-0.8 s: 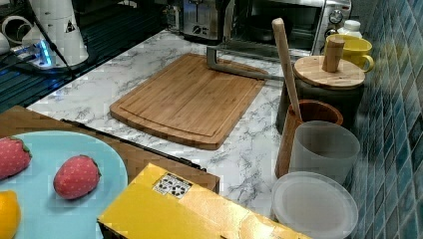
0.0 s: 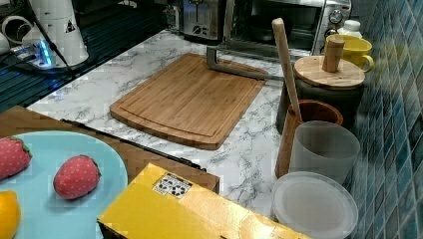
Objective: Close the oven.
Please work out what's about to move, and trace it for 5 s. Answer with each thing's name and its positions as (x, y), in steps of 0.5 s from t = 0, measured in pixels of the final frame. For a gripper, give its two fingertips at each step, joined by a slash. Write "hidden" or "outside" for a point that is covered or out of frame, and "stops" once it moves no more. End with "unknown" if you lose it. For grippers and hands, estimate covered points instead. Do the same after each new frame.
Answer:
toaster oven door: (260, 60) (260, 60) (260, 60) (260, 60) (260, 60) (260, 60) (260, 60) (260, 60) (260, 60) (262, 52) (264, 44)
robot gripper: outside outside (250, 48)/(254, 48) (251, 56)/(256, 56) (247, 62)/(252, 62) (242, 68)/(248, 68) (242, 69)/(248, 69) (244, 68)/(250, 69) (245, 67)/(252, 68) outside outside

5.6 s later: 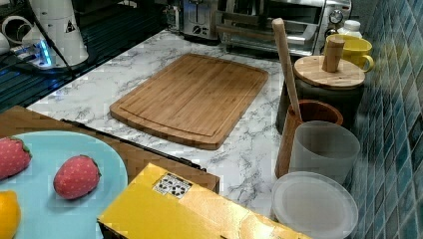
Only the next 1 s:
toaster oven door: (266, 34) (268, 30) (271, 25)

